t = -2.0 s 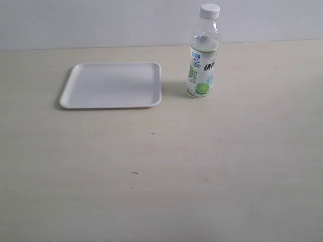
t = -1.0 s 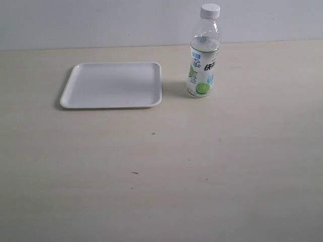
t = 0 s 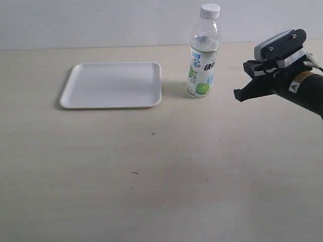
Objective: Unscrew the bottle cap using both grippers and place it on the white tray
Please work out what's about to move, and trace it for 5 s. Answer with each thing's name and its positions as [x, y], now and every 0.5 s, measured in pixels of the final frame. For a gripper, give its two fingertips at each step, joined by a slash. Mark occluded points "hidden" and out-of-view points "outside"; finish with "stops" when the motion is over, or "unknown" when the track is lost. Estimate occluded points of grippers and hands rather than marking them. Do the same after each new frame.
clear plastic bottle with lime label: [204, 54] [204, 54] [204, 54] [204, 54] [202, 54] [201, 53] [199, 53] [199, 53] [197, 54] [196, 54] [192, 55]
white bottle cap: [209, 11] [209, 11] [209, 11] [209, 11] [208, 11] [206, 11] [204, 12] [203, 12] [202, 12] [200, 13] [192, 15]
robot's right gripper: [243, 62]/[245, 61] [209, 97]/[227, 82] [199, 98]/[222, 78] [192, 95]/[220, 75] [188, 86]/[216, 68] [175, 80]/[203, 62] [179, 80]/[208, 64] [176, 83]/[204, 67] [166, 85]/[194, 68] [172, 81]/[192, 70] [172, 82]/[191, 67]

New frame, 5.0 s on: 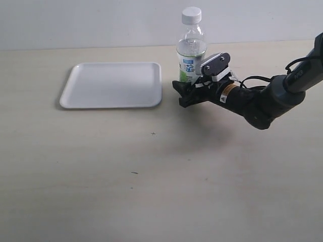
clear plastic bottle with lime label: [192, 55] [182, 54] [182, 57] [182, 57] [182, 57] [182, 57] [182, 57] [181, 58] [180, 59] [177, 61] [177, 61]
white bottle cap: [192, 15] [172, 16] [171, 20] [171, 20] [171, 20] [171, 20] [171, 20] [169, 22] [168, 23] [163, 29] [163, 29]
robot's left gripper: outside outside outside outside outside outside outside outside [134, 8]/[155, 9] [140, 12]/[161, 13] [151, 26]/[176, 36]
robot's right gripper: [172, 82]/[191, 67] [171, 85]/[188, 66] [172, 90]/[188, 71] [172, 90]/[188, 71] [172, 90]/[188, 71] [172, 90]/[188, 71] [172, 90]/[188, 71] [173, 90]/[188, 70] [173, 90]/[188, 70] stops

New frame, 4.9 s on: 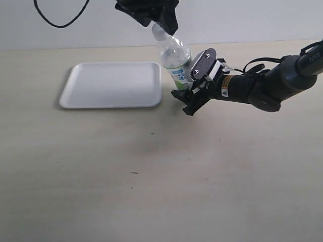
robot's left gripper: [150, 24]/[175, 33] [151, 23]/[177, 33] [153, 20]/[178, 30] [152, 22]/[177, 32] [153, 28]/[174, 36] [153, 28]/[174, 37] [153, 29]/[174, 38] [152, 31]/[173, 39] [153, 25]/[174, 34] stops

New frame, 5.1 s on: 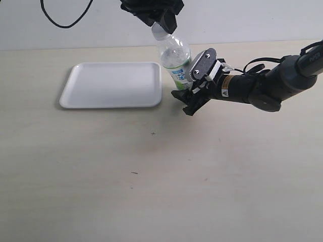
robot's left gripper: [154, 24]/[174, 32] [154, 24]/[174, 32] [156, 32]/[173, 39] [152, 28]/[175, 37] [151, 28]/[174, 37] [151, 28]/[174, 37] [153, 28]/[171, 33] [151, 30]/[171, 32] [155, 35]/[177, 29] [154, 38]/[174, 25] [154, 38]/[174, 24]

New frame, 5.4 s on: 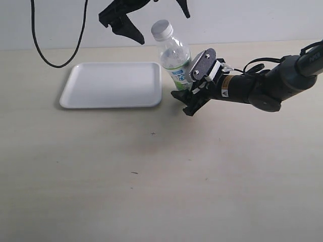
robot's left gripper: [145, 41]/[188, 18] [128, 23]/[167, 35] [160, 17]/[180, 44] [161, 12]/[163, 50] [165, 9]/[152, 51] [164, 14]/[153, 42] [167, 15]/[156, 40] [169, 15]/[157, 40] [168, 21]/[158, 41] [166, 21]/[159, 42] [166, 24]/[167, 42]

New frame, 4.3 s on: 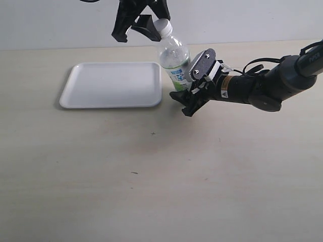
robot's left gripper: [167, 21]/[158, 42] [164, 22]/[162, 41] [161, 24]/[169, 40] [157, 28]/[172, 36] [155, 31]/[175, 33] [154, 34]/[176, 31] [154, 38]/[176, 27] [155, 38]/[178, 26] [150, 41]/[186, 25] [152, 13]/[184, 20] [164, 9]/[175, 37]

